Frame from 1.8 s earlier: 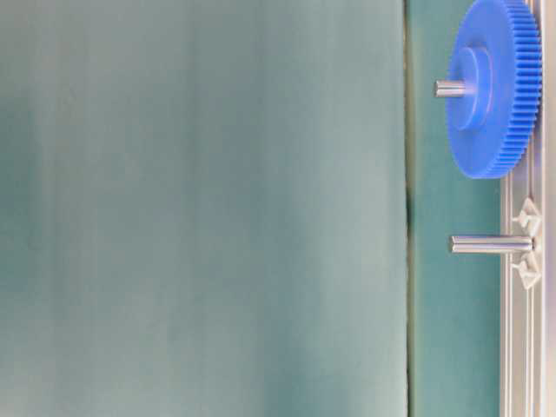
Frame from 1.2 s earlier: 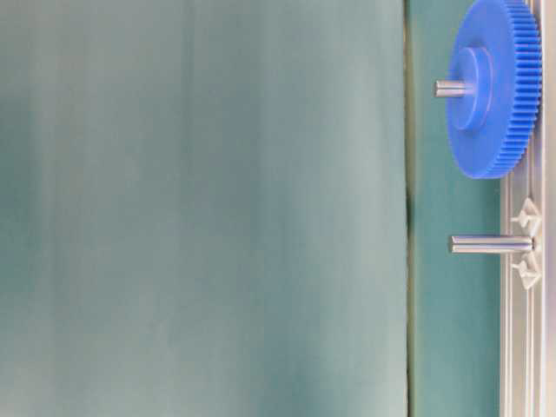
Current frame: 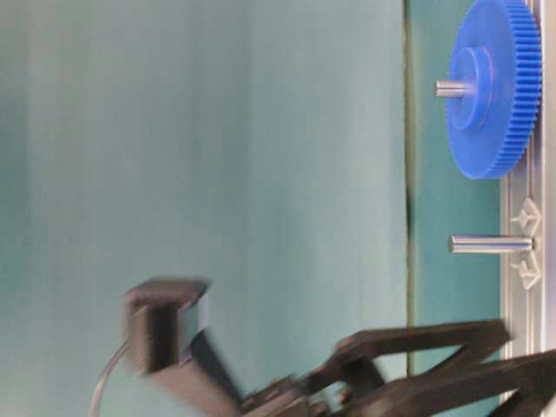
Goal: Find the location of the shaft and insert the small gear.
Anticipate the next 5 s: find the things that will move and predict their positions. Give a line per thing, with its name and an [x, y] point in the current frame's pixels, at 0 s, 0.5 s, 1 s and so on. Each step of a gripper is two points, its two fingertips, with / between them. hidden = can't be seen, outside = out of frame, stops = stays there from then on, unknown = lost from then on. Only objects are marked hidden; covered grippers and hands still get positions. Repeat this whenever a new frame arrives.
small blue gear: hidden hidden hidden hidden hidden hidden hidden [410, 250] [438, 246] [451, 237] [451, 237]
black robot gripper: [554, 361]/[508, 330] outside outside outside outside outside outside [404, 253]/[391, 244] [435, 246]/[420, 239] [451, 229]/[435, 225] [451, 230]/[434, 225]

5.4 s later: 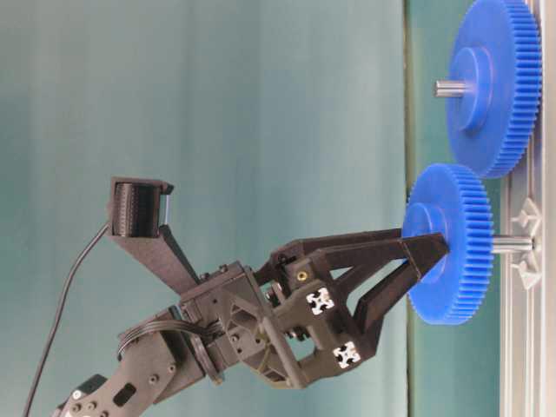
small blue gear: [448, 244] [447, 244] [447, 244] [448, 245] [448, 245] [448, 245] [448, 245] [447, 245] [447, 245] [457, 245] [511, 244]
black robot gripper: [447, 243]/[431, 237] [441, 244]/[429, 236] [441, 244]/[429, 236] [444, 245]/[430, 240] [432, 254]/[410, 248] [415, 262]/[394, 256] [412, 263]/[407, 261] [399, 261]/[394, 259] [360, 251]/[356, 251] [412, 235]/[407, 233] [453, 255]/[447, 252]

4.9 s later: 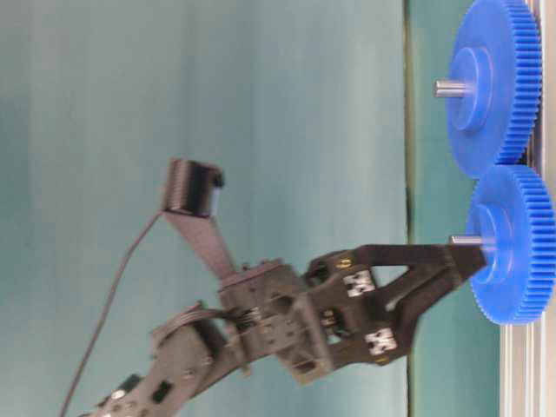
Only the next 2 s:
black robot gripper: [485, 256]/[480, 254] [295, 251]/[290, 247] [288, 279]/[280, 269] [275, 311]/[269, 296] [324, 352]/[314, 331]

